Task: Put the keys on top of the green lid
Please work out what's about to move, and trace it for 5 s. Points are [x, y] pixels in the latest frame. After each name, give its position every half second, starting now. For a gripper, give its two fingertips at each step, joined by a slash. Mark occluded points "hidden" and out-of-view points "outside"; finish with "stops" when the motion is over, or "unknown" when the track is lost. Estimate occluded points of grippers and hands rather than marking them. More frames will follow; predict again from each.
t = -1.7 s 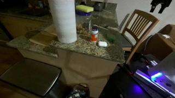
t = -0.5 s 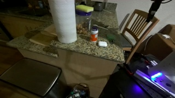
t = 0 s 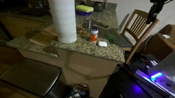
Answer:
gripper: [147, 24]/[151, 22] [143, 27]/[148, 28] [133, 22]/[134, 23] [131, 22]/[134, 23] [135, 17]/[148, 18] [123, 24]/[130, 33] [117, 32]/[122, 39] [116, 36]/[121, 44] [116, 38]/[121, 46] [117, 38]/[121, 46] [118, 40]/[120, 47]

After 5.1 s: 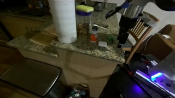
keys: [113, 41] [113, 41] [113, 41] [113, 41] [113, 41] [113, 41] [112, 41] [112, 41] [114, 38] [116, 33] [120, 25]
green lid: [111, 37] [111, 37] [111, 37] [111, 37] [111, 37] [111, 37] [110, 36] [108, 36] [107, 35] stops
gripper: [118, 40]/[119, 47] [117, 38]/[114, 44] [119, 37]/[113, 40] [118, 41]/[112, 43] [118, 40]/[111, 43] [118, 39]/[111, 42] [116, 40]/[111, 42] [114, 41]/[113, 42] [113, 41]/[112, 41] [114, 38]/[113, 38] [125, 23]/[124, 23]

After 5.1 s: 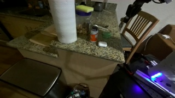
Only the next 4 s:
keys: [121, 23] [119, 22] [109, 25] [108, 28] [109, 31] [108, 32] [108, 34] stops
gripper: [125, 22]/[125, 22] [122, 20]/[121, 20] [112, 24]/[111, 24] [111, 27]/[110, 27] [111, 30]/[110, 30] [111, 32]/[110, 32] [110, 34]/[110, 34] [112, 33]/[108, 33] [113, 27]/[106, 26]

